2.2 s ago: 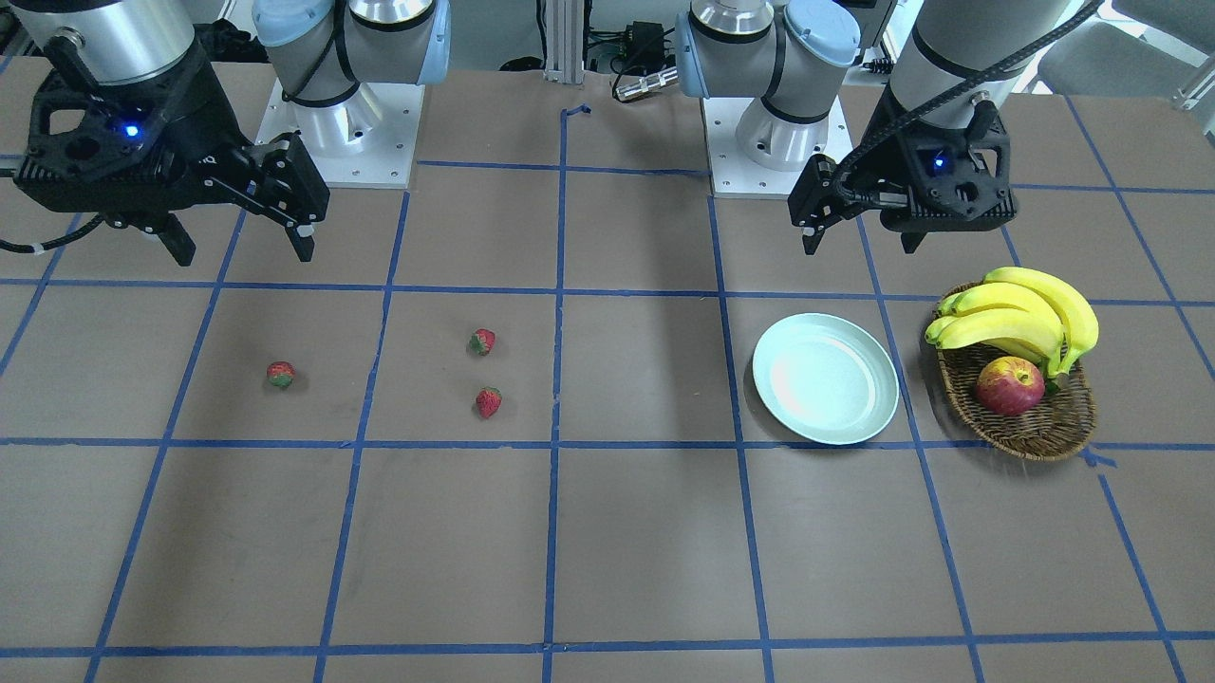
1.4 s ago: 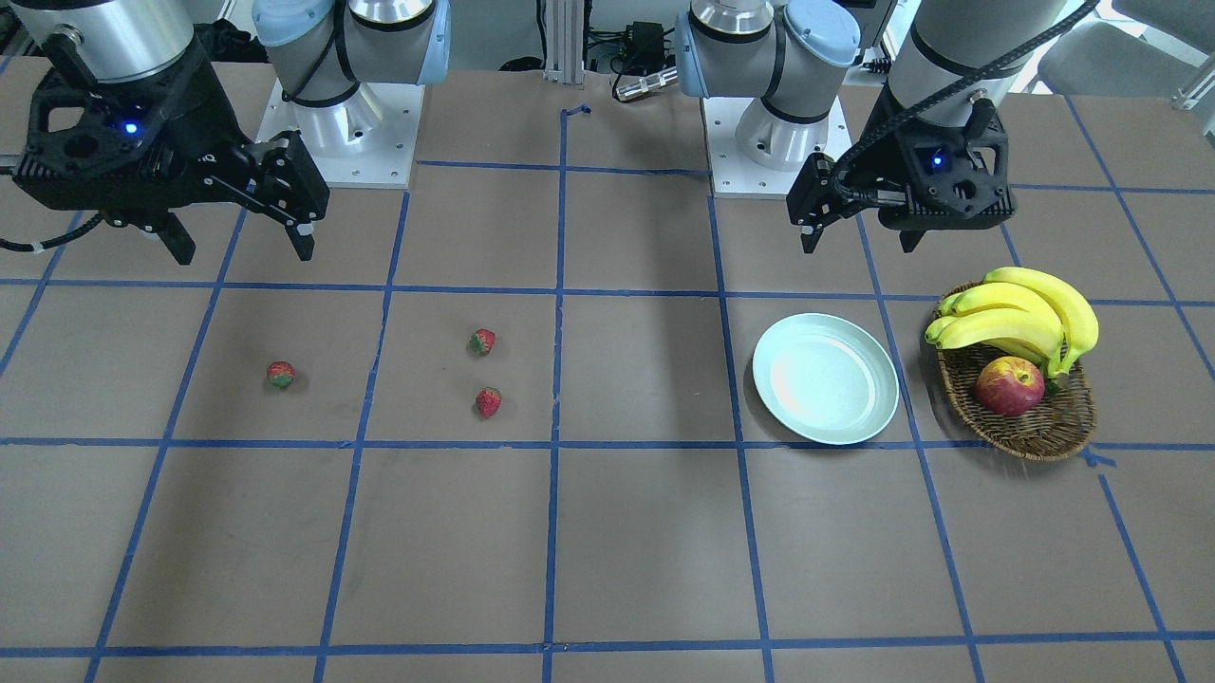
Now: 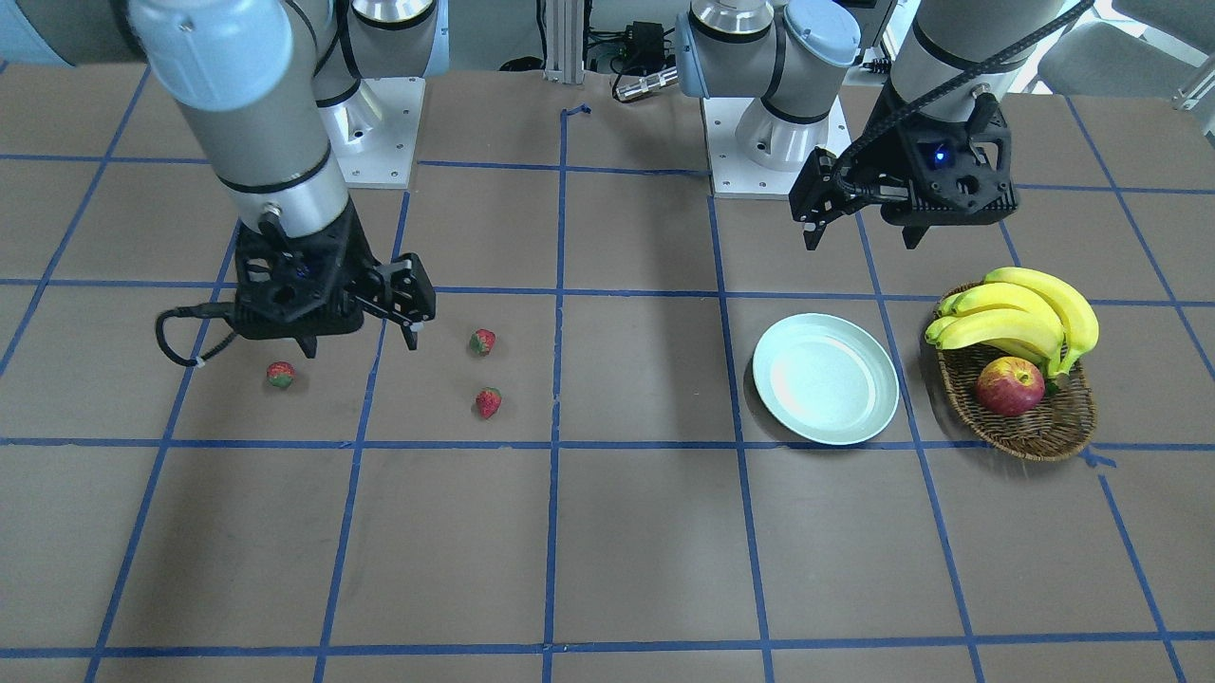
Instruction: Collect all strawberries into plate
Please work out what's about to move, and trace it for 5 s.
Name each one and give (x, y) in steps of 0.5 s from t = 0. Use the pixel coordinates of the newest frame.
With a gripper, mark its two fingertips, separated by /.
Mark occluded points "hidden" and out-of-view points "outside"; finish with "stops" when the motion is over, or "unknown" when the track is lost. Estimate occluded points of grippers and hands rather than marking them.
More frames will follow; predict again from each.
red strawberry: (488, 402) (488, 402) (488, 402) (488, 402) (488, 402) hidden hidden hidden (653, 372) stops
robot's right gripper: (423, 354)/(334, 361) (483, 404)/(409, 401) (513, 411)/(447, 404) (509, 412)/(457, 406) (499, 403)/(465, 398) (496, 405)/(474, 402) (583, 378)/(559, 379) (656, 360)/(633, 363) (662, 365)/(624, 368) (622, 361)/(556, 362) (487, 385)/(422, 369)

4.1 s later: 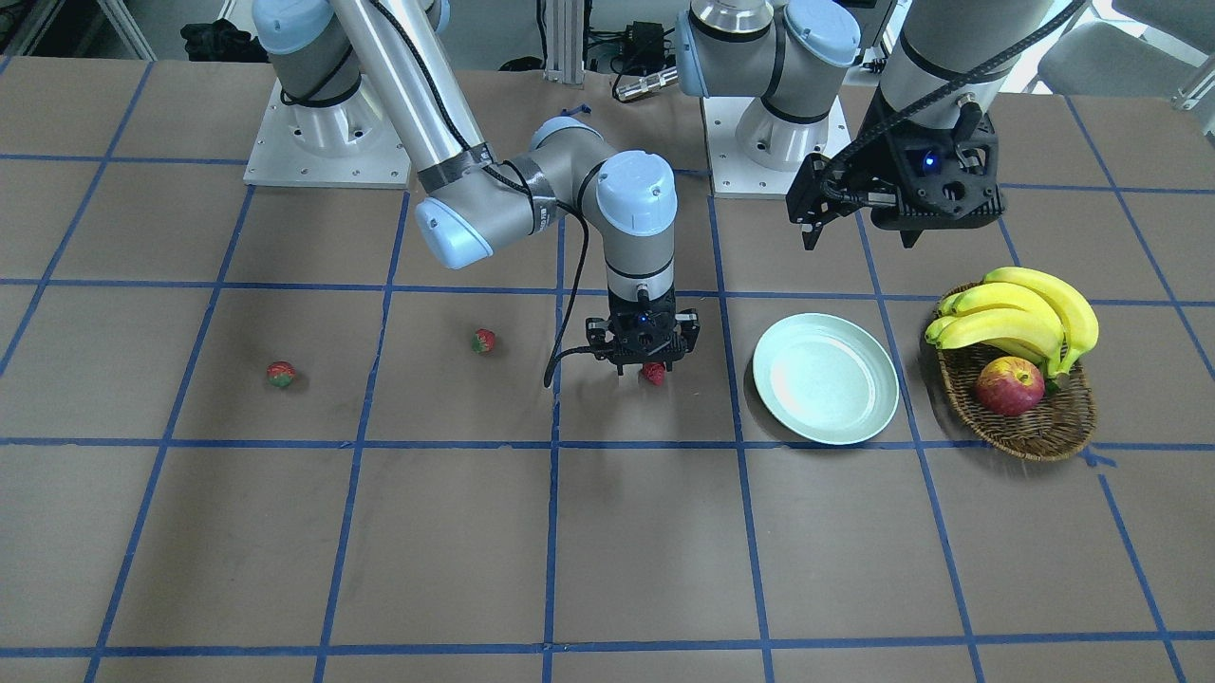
red strawberry: (482, 341) (482, 341) (482, 341) (482, 341) (482, 341) (485, 340) (486, 340) (486, 340) (495, 340) (548, 344) (601, 348)
robot's right gripper: (663, 364)/(622, 367) (606, 365)/(539, 364) (480, 384)/(416, 367) (475, 374)/(419, 352) (509, 360)/(453, 340) (510, 355)/(465, 343) (503, 352)/(470, 344) (502, 349)/(473, 342) (502, 347)/(482, 342) (588, 340)/(567, 338) (629, 352)/(608, 352)

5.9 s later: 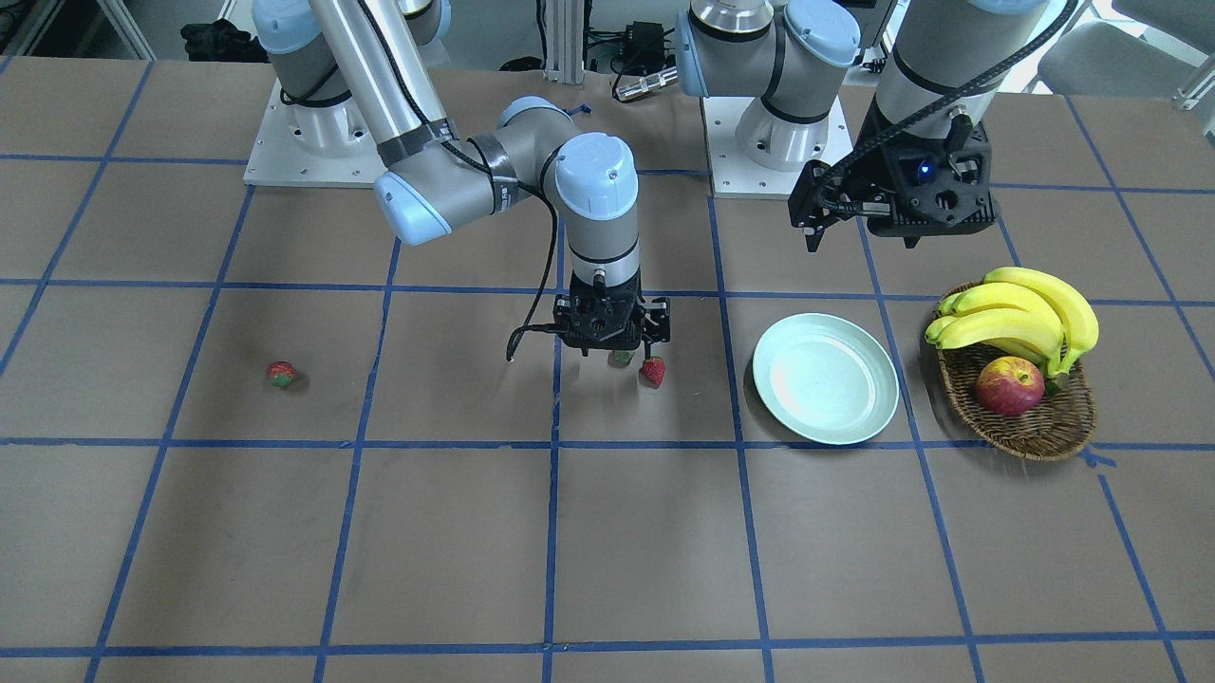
red strawberry: (281, 374) (281, 374) (281, 374) (281, 374) (281, 374) (285, 375) (300, 382) (343, 387) (455, 386) (567, 385) (592, 392)
robot's right gripper: (631, 355)/(565, 353) (485, 379)/(413, 374) (320, 378)/(245, 375) (309, 367)/(245, 368) (314, 365)/(253, 367) (314, 366)/(264, 368) (297, 371)/(276, 373) (365, 385)/(342, 386) (531, 366)/(510, 365) (602, 380)/(582, 377) (605, 379)/(583, 376)

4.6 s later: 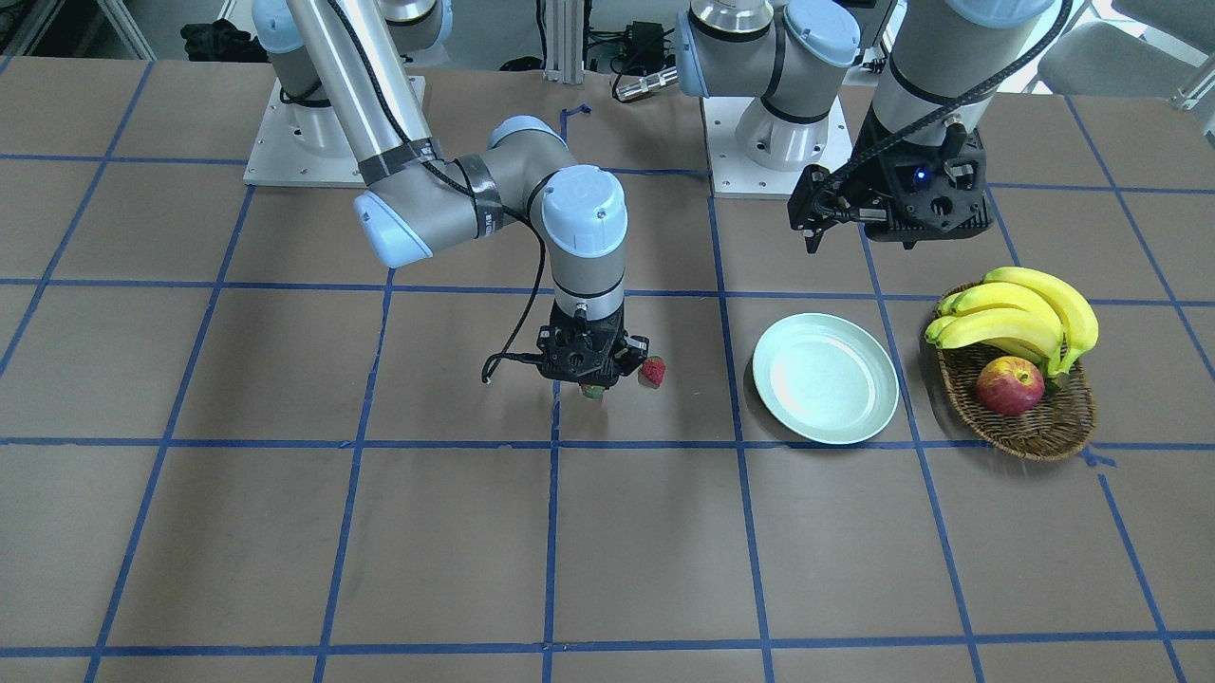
red strawberry: (653, 372) (653, 372) (653, 372) (653, 372) (653, 372) (653, 372) (654, 372) (657, 372) (673, 373) (758, 380) (843, 387)
robot's left gripper: (898, 244)/(811, 249) (899, 250)/(811, 255) (897, 258)/(811, 264) (831, 325)/(754, 326) (737, 352)/(669, 357) (697, 360)/(636, 369) (687, 362)/(635, 374) (679, 366)/(639, 376) (669, 373)/(650, 378) (732, 393)/(709, 399) (848, 387)/(824, 392)
robot's right gripper: (604, 381)/(584, 378) (605, 378)/(583, 375) (603, 355)/(536, 352) (446, 357)/(366, 356) (364, 320)/(268, 318) (348, 292)/(248, 289) (342, 262)/(243, 258) (312, 259)/(210, 259) stops

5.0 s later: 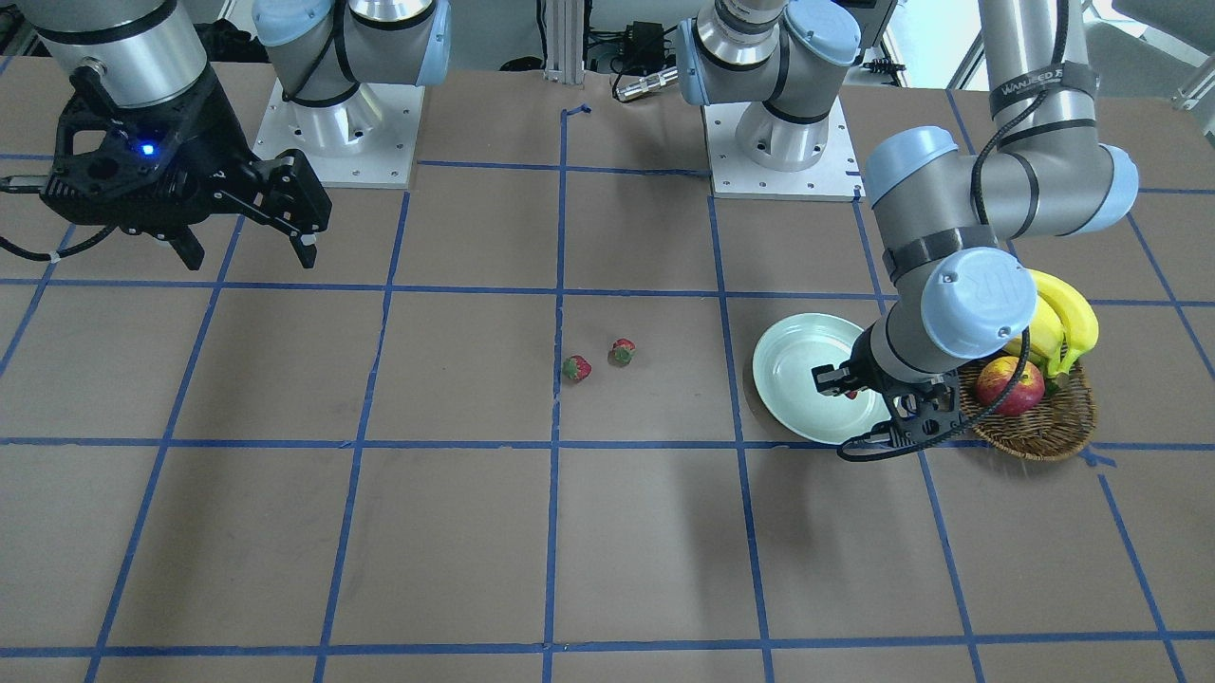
red strawberry: (849, 387) hidden (856, 362) (849, 356) (841, 348) (832, 340) stops
red strawberry: (621, 351) (621, 351) (621, 351) hidden hidden hidden hidden hidden hidden hidden (830, 385)
robot's left gripper: (852, 385)/(828, 390) (866, 381)/(845, 387) (879, 383)/(831, 395) (812, 389)/(746, 396) (683, 372)/(618, 374) (647, 360)/(585, 356) (650, 354)/(591, 347) (633, 358)/(612, 356) (721, 384)/(698, 383) (830, 392)/(808, 392) (847, 383)/(811, 384)

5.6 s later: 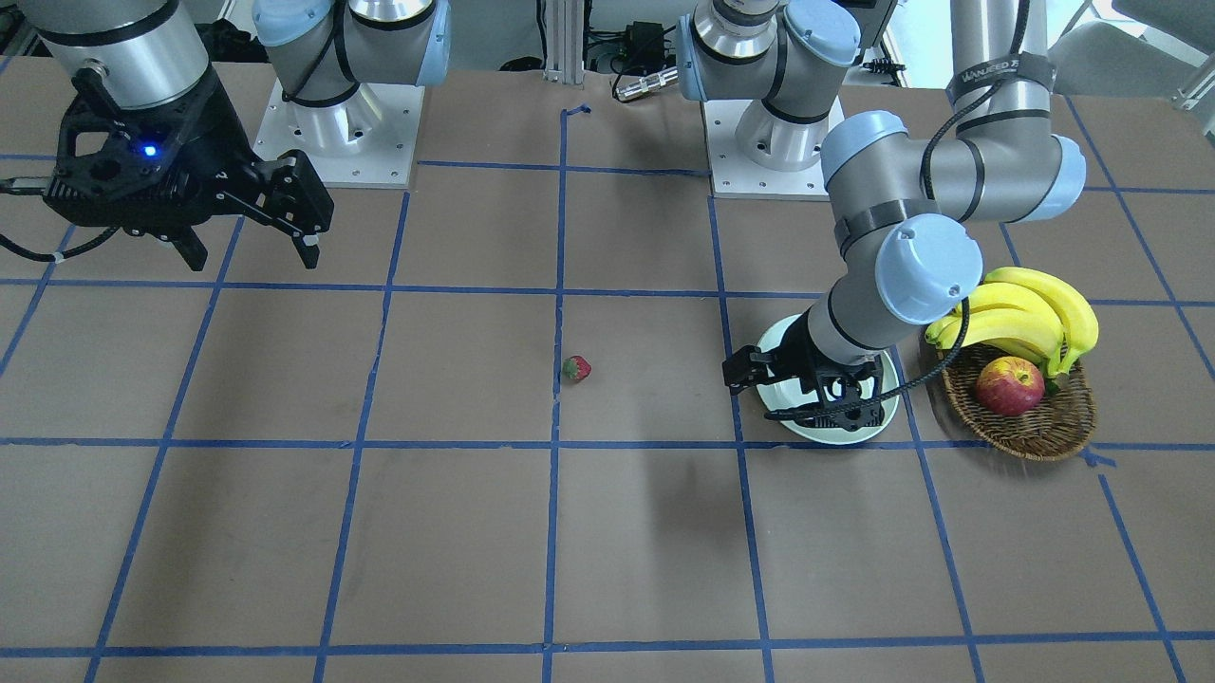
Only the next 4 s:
red strawberry: (575, 368) hidden hidden hidden hidden hidden hidden (716, 412) hidden
robot's left gripper: (799, 388)/(735, 389) (674, 380)/(608, 384) (631, 365)/(570, 379) (616, 363)/(559, 379) (595, 367)/(557, 378) (590, 374)/(565, 381) (678, 412)/(650, 420) (810, 410)/(782, 416) (829, 387)/(794, 394)

